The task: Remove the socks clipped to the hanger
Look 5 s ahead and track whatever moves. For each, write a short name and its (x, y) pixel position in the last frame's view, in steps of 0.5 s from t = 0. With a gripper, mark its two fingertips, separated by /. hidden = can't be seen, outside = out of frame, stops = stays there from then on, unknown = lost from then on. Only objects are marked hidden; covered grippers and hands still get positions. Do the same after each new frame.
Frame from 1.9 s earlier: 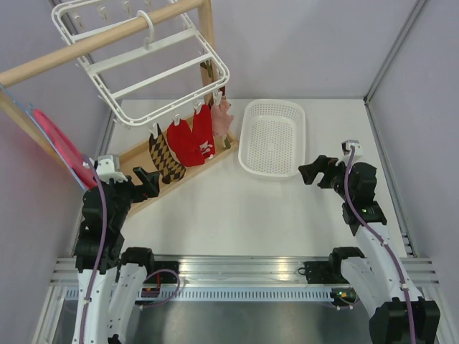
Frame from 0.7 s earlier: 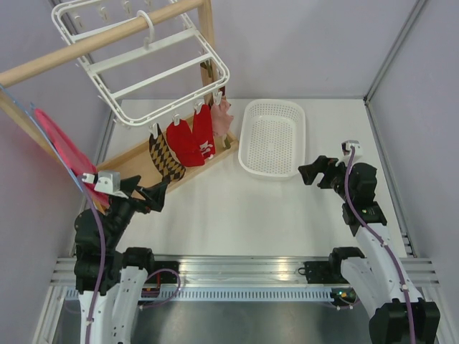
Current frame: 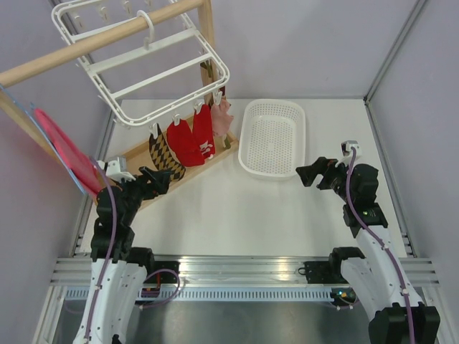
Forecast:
brown argyle sock: (165, 158) (166, 157) (160, 159) (163, 165) (166, 168) (166, 168) (164, 163) (163, 159) (169, 163) (177, 168) (181, 170)
robot's left gripper: (149, 174)/(168, 170) (170, 173)/(178, 172) (169, 171)/(169, 171) (175, 170)/(175, 170) (178, 174)/(178, 174) (180, 175)/(180, 175) (182, 176)/(182, 176) (158, 173)/(178, 170) (146, 158)/(171, 157) (144, 140)/(173, 142) (142, 130)/(170, 131)
robot's right gripper: (298, 168)/(317, 168) (297, 168)/(316, 168) (290, 169)/(308, 167) (229, 197)/(248, 184) (194, 193)/(214, 177) (176, 194)/(194, 179) (181, 188)/(181, 188) (186, 186)/(186, 186) (189, 192)/(189, 192) (195, 193)/(195, 193) (202, 195)/(202, 195)

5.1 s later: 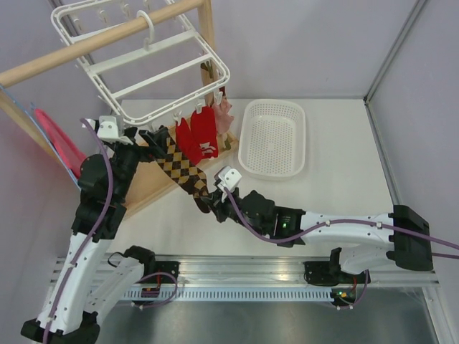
brown argyle sock: (181, 170) (183, 170) (182, 172) (188, 180) (209, 190) (235, 177) (262, 145) (268, 137) (268, 151) stops
robot's left gripper: (138, 126)/(166, 127) (149, 122)/(173, 128) (157, 120)/(170, 124) (163, 121)/(167, 122) (155, 123)/(176, 129) (147, 144)/(170, 147) (141, 150)/(166, 151) (141, 152)/(166, 153) (143, 152)/(167, 154) (150, 157)/(174, 160) (163, 157)/(185, 157)
robot's right gripper: (202, 196)/(202, 196) (203, 197)/(203, 197) (202, 199)/(202, 199) (202, 200)/(202, 200) (210, 196)/(210, 196) (233, 167)/(233, 167) (259, 117)/(259, 117) (264, 125)/(264, 125) (263, 130)/(285, 128) (269, 137)/(292, 136) (265, 147)/(286, 146)

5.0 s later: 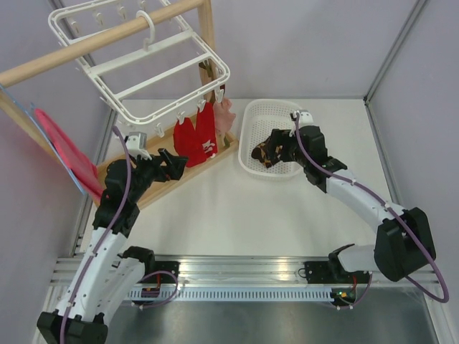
red sock with white motif: (188, 143) (191, 141) (192, 142) (190, 144) (193, 146) (194, 146) (195, 144) (197, 145) (202, 149) (201, 150) (200, 152)
robot's left gripper: (165, 157)/(186, 157) (172, 143)/(193, 143) (185, 139)/(188, 139) (188, 143)/(188, 143) (191, 146)/(191, 146) (193, 147)/(193, 147) (194, 148)/(194, 148) (187, 147)/(204, 151) (184, 145)/(203, 150) (178, 133)/(202, 137) (173, 137)/(200, 140)
robot's right gripper: (265, 147)/(286, 146) (258, 157)/(278, 155) (252, 161)/(272, 157) (236, 169)/(255, 161) (203, 182)/(222, 168) (184, 171)/(205, 157) (198, 163)/(199, 163) (201, 165)/(201, 165) (206, 170)/(206, 170) (204, 173)/(204, 173) (204, 174)/(204, 174)

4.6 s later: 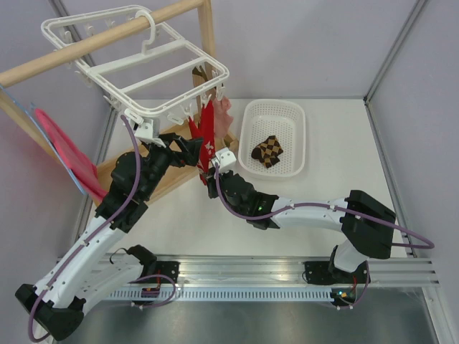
red sock with white motif: (207, 129) (209, 128) (209, 128) (207, 128) (200, 138) (193, 139) (196, 140) (196, 139) stops
white plastic clip hanger: (135, 59) (137, 57) (139, 56) (139, 54) (141, 49) stops
robot's left gripper: (175, 133)/(201, 137) (171, 140)/(198, 142) (174, 133)/(203, 135) (166, 122)/(197, 121) (160, 117)/(189, 115) (158, 114)/(182, 113) (161, 118)/(187, 121) (160, 121)/(187, 124) (167, 123)/(188, 126) (166, 119)/(188, 122) (172, 116)/(179, 117)
robot's right gripper: (204, 173)/(204, 173) (204, 175)/(204, 175) (204, 176)/(204, 176) (209, 180)/(209, 180) (208, 181)/(208, 181) (208, 181)/(208, 181) (212, 179)/(212, 179) (218, 177)/(218, 177) (223, 177)/(223, 177) (226, 178)/(226, 178) (227, 180)/(227, 180)

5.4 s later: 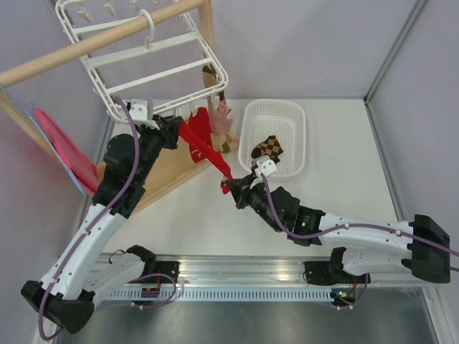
red sock with white motif: (207, 152) (209, 153) (209, 153) (210, 155) (213, 159) (211, 160) (210, 161) (211, 170) (218, 184) (223, 187) (236, 168)
red sock with white motif: (201, 135) (196, 139) (194, 135) (205, 131) (207, 129) (210, 129) (210, 130) (207, 128) (210, 130) (207, 133) (206, 134)
robot's left gripper: (175, 116)/(179, 116) (168, 113)/(190, 117) (165, 114)/(187, 115) (152, 131)/(179, 136) (164, 126)/(189, 134) (167, 119)/(192, 125) (167, 110)/(192, 114) (178, 106)/(186, 107) (180, 105)/(185, 106) (167, 121)/(191, 126) (163, 150)/(188, 158)
robot's right gripper: (226, 180)/(226, 180) (226, 181)/(226, 181) (226, 181)/(226, 181) (223, 185)/(223, 185) (220, 188)/(220, 188) (218, 190)/(218, 190) (217, 193)/(217, 193) (216, 194)/(216, 194) (215, 196)/(215, 196) (220, 192)/(220, 192) (231, 170)/(231, 170)

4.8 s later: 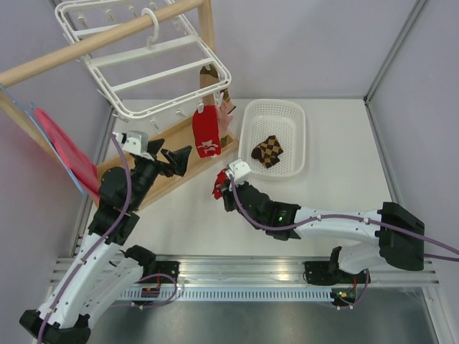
red sock with white motif: (222, 183) (252, 151) (275, 131) (284, 147) (288, 155) stops
red sock with white motif: (207, 132) (204, 135) (203, 133) (208, 134) (204, 135) (205, 134) (204, 134) (206, 137) (208, 145) (207, 152) (207, 155)
robot's left gripper: (164, 139)/(189, 145) (161, 155)/(187, 162) (152, 156)/(180, 161) (151, 156)/(178, 161) (161, 156)/(188, 162) (172, 151)/(197, 151) (187, 149)/(211, 149) (202, 152)/(202, 152) (205, 162)/(205, 162) (214, 176)/(214, 176) (211, 179)/(211, 179)
robot's right gripper: (220, 185)/(220, 185) (254, 146)/(254, 146) (274, 127)/(274, 127) (261, 139)/(283, 138) (265, 142)/(287, 141) (264, 148)/(284, 147) (268, 151)/(288, 148) (269, 153)/(289, 149) (254, 159)/(275, 152) (233, 149)/(250, 140) (195, 150)/(214, 139)

